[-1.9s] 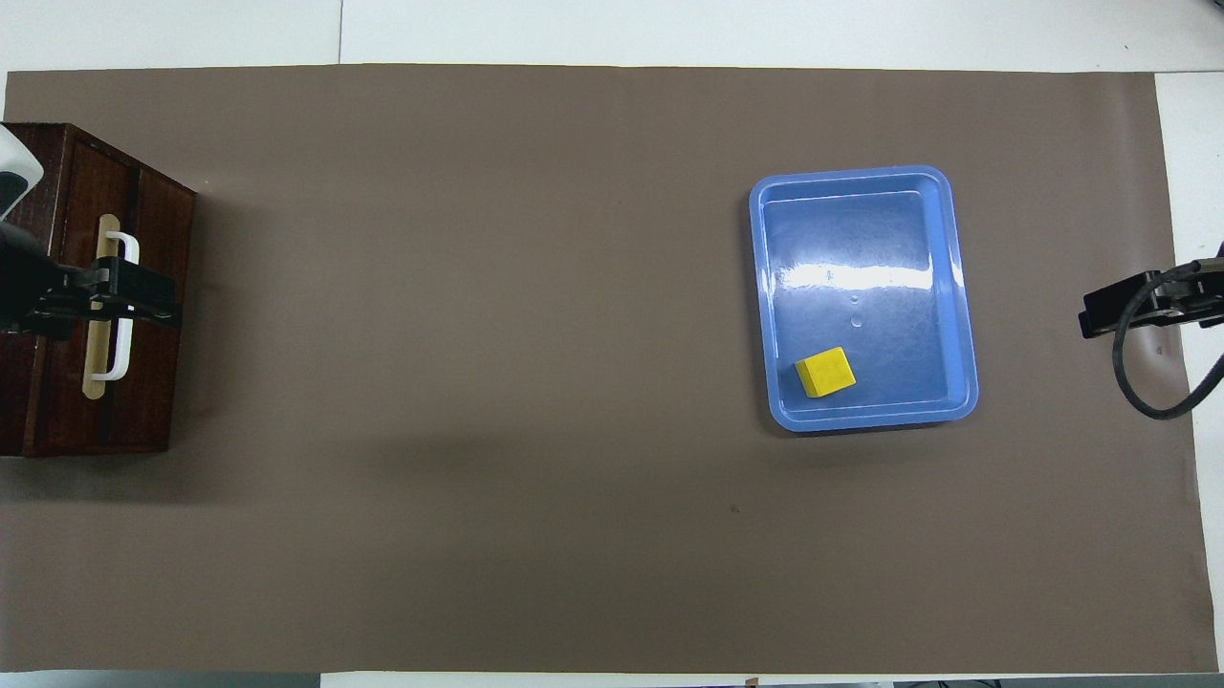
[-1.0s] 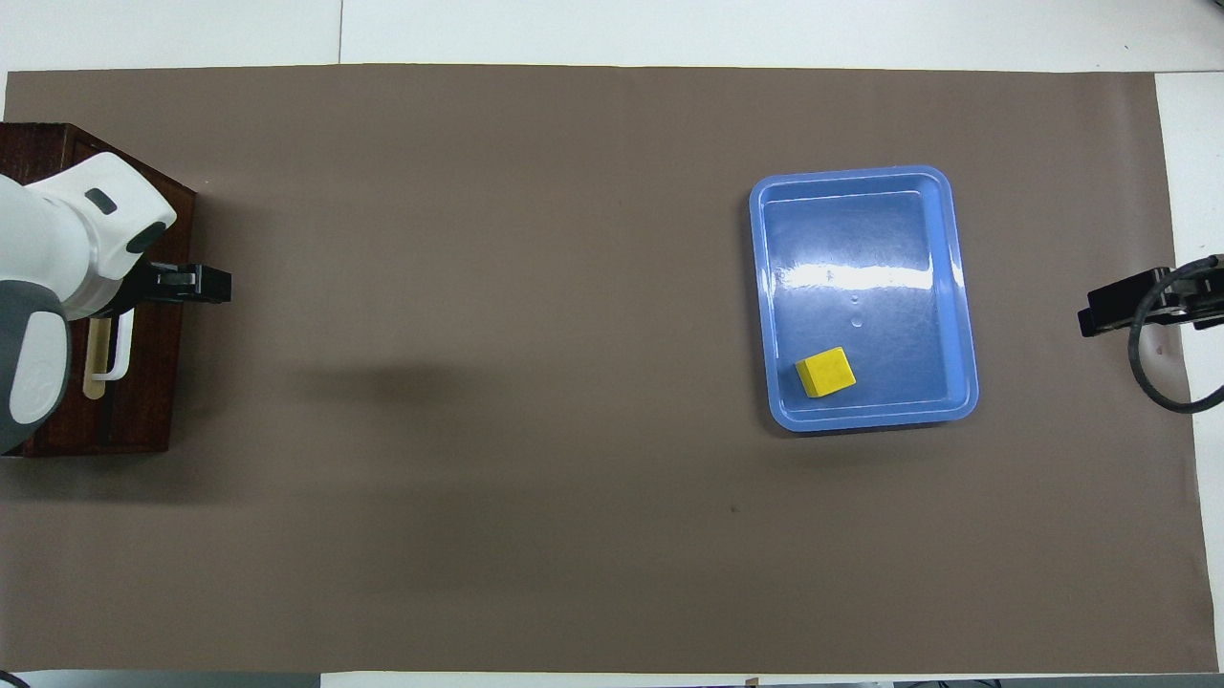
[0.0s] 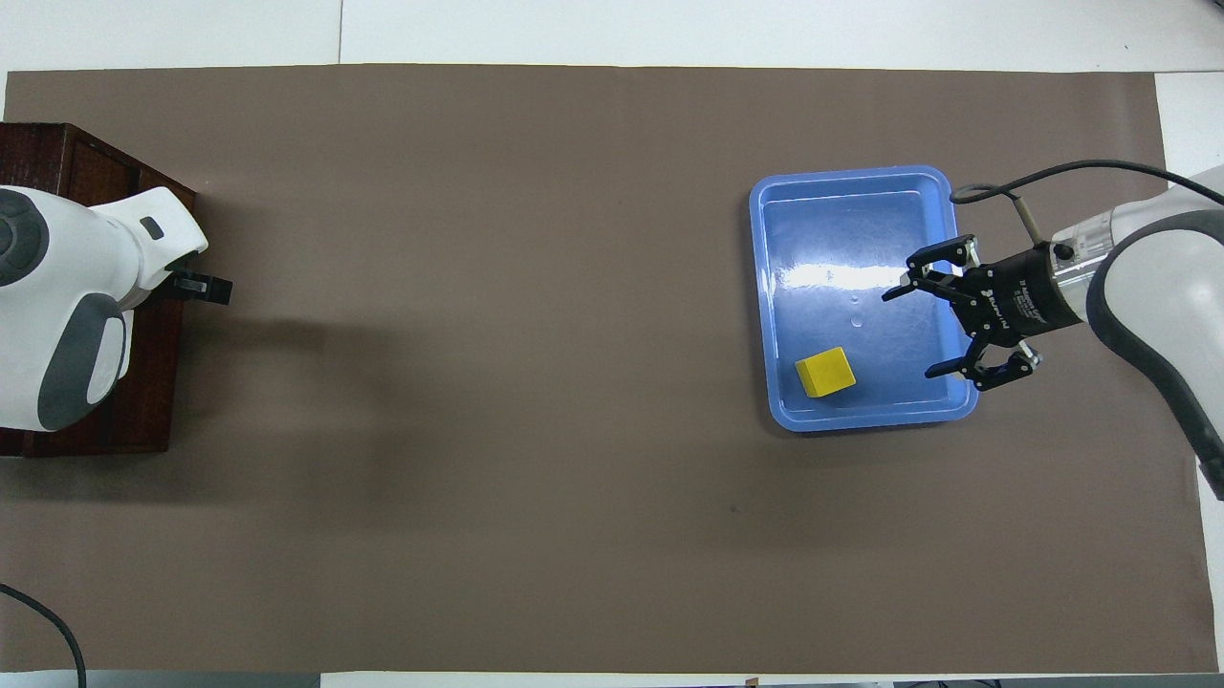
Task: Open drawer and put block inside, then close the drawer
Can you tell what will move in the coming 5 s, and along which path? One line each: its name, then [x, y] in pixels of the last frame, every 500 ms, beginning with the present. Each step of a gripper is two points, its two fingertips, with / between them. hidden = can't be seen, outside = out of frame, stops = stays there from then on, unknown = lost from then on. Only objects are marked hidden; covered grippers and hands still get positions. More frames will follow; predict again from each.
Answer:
yellow block: [826, 373] [826, 373] [825, 373] [822, 373] [820, 373] [820, 373] [820, 373] [820, 373] [820, 373] [820, 371] [810, 344]
wooden drawer with white handle: [19, 298] [98, 301] [151, 304] stops
robot's left gripper: [207, 287]/[124, 271] [336, 279]/[258, 273] [358, 284]/[279, 282] [363, 248]/[280, 289] [433, 266]/[393, 350] [430, 284]/[403, 367] [429, 280]/[410, 364] [426, 277]/[409, 360] [426, 276]/[410, 358] stops
robot's right gripper: [925, 368]/[886, 298] [872, 383]/[839, 319] [856, 377]/[824, 314] [846, 389]/[812, 328] [870, 395]/[838, 332] [880, 386]/[852, 321] [862, 390]/[840, 322] [837, 397]/[817, 331] [835, 400]/[815, 334] [829, 394]/[814, 343] [821, 378]/[811, 340]

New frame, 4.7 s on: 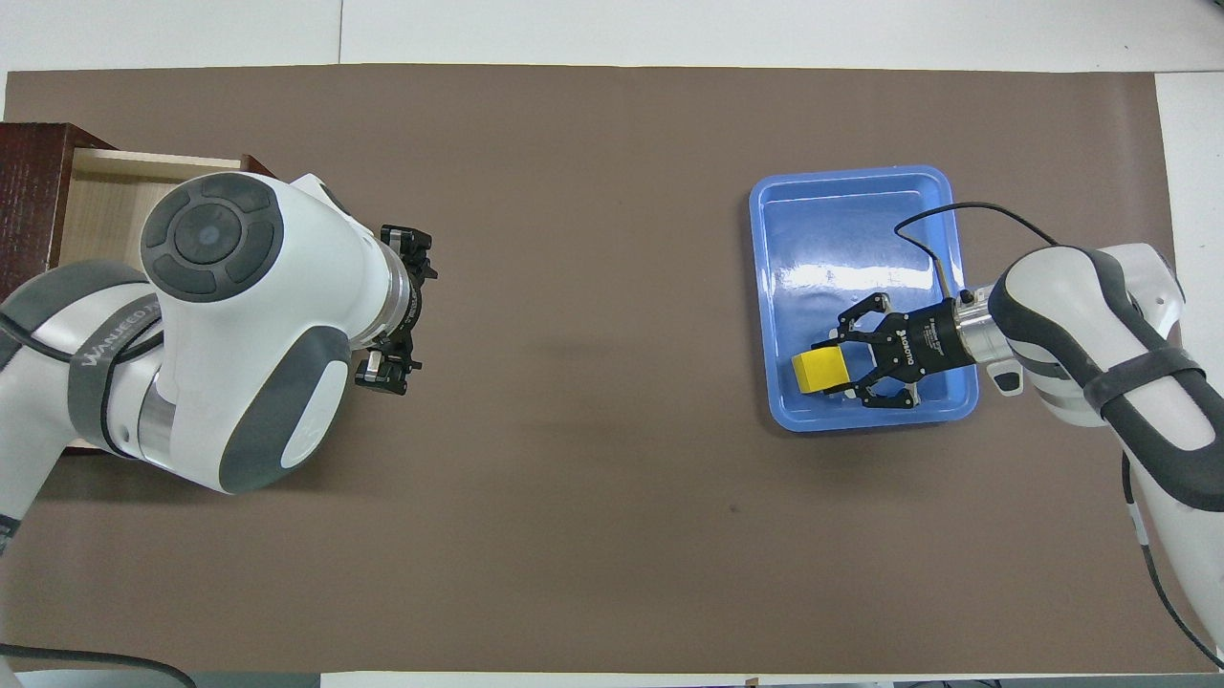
yellow block: [820, 369] [804, 331] [657, 291] [570, 308] [549, 318] [548, 317] [551, 316] [551, 315] [529, 310] [373, 285] [199, 279]
robot's left gripper: [424, 275]/[410, 358] [415, 269]/[406, 352] [418, 256]/[420, 337] [474, 231]/[481, 313] [509, 260]/[512, 341] [522, 272]/[523, 352] [532, 291]/[533, 344] [535, 296]/[537, 343] [521, 291]/[522, 338] [289, 243]/[288, 294] [149, 262]/[141, 312]
robot's right gripper: [824, 388]/[813, 350] [809, 352]/[800, 311] [660, 309]/[655, 261] [559, 338]/[557, 290] [547, 345]/[545, 296] [548, 342]/[547, 294] [550, 340]/[549, 292] [550, 341]/[549, 293] [553, 350]/[553, 276] [606, 328]/[602, 245] [800, 332]/[744, 272]

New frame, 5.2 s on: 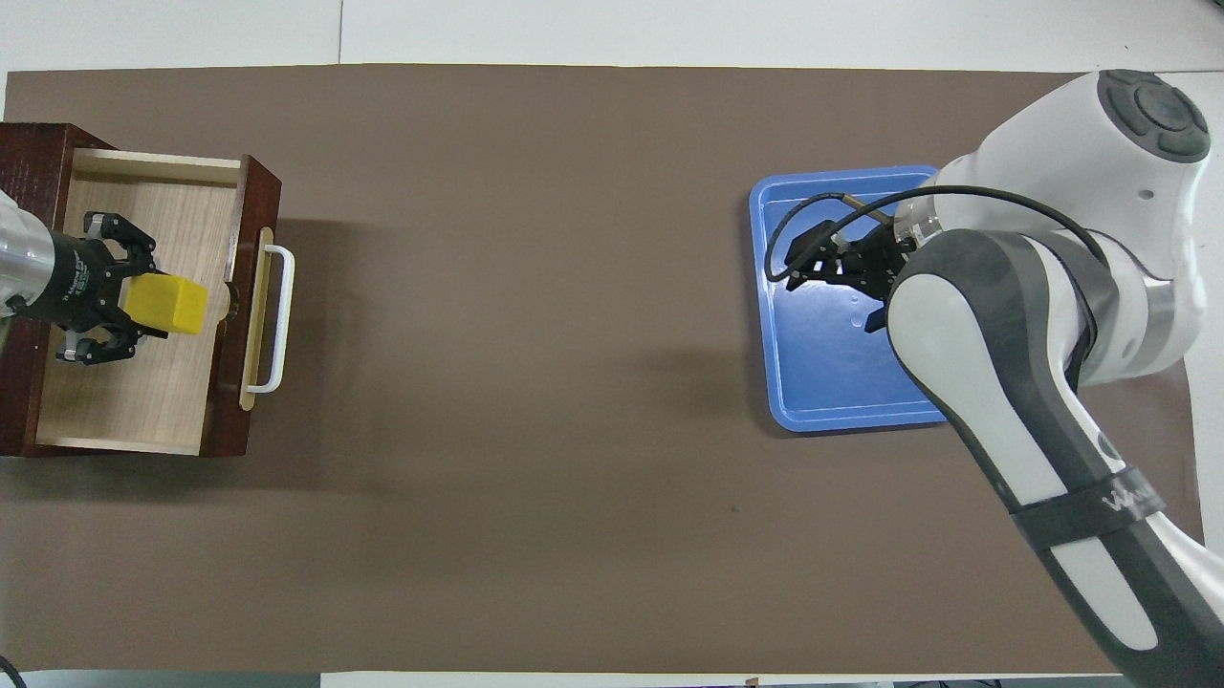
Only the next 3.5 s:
wooden drawer with white handle: [157, 304] [157, 304] [155, 304] [99, 302] [45, 300] [19, 298] stops
robot's left gripper: [163, 280]/[154, 327] [152, 291]/[142, 342] [197, 229]/[173, 312] [267, 263]/[242, 337] [135, 258]/[94, 331] [112, 265]/[64, 336] [134, 304]/[32, 348] [162, 308]/[59, 330]
robot's right gripper: [868, 320]/[796, 283] [1044, 275]/[957, 279] [1156, 324]/[1054, 330] [1174, 325]/[1069, 330] stops

